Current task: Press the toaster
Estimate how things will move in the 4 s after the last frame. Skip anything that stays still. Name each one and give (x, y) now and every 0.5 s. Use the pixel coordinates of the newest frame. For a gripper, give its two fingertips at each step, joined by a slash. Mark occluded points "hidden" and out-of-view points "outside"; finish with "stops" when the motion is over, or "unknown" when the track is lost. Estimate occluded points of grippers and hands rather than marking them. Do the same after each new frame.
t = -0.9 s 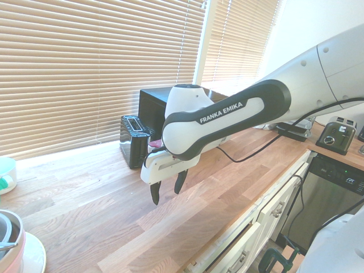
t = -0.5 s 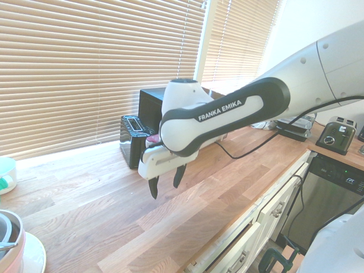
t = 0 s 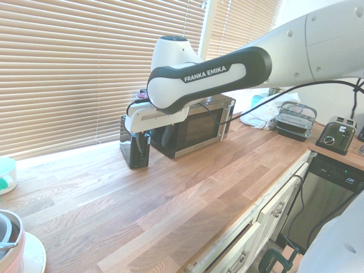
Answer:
black toaster lever: (143, 142) (143, 142) (143, 142) (143, 142) (143, 142) (143, 142) (143, 143) (142, 146) (142, 149)
robot gripper: (142, 154)/(163, 146) (137, 136)/(157, 130) (136, 131)/(153, 127) (136, 128)/(149, 125) (139, 127)/(144, 125) (140, 129)/(142, 128) (141, 134)/(143, 134) (141, 141)/(143, 140) (142, 147)/(143, 146)

